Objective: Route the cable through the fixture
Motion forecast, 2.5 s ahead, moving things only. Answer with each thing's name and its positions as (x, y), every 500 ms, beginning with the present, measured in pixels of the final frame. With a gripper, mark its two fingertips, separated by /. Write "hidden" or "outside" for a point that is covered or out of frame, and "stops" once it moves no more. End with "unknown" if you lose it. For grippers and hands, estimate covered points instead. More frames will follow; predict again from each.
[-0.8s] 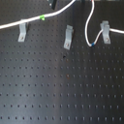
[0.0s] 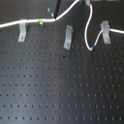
white cable with colored tape marks: (67, 23) (69, 29) (67, 32) (65, 32) (64, 33) (63, 33)
robot gripper: (88, 5)/(88, 3) (87, 14)/(87, 10) (83, 19)/(82, 16) (75, 22)/(74, 18) (70, 24)/(70, 20) (65, 25)/(65, 21)

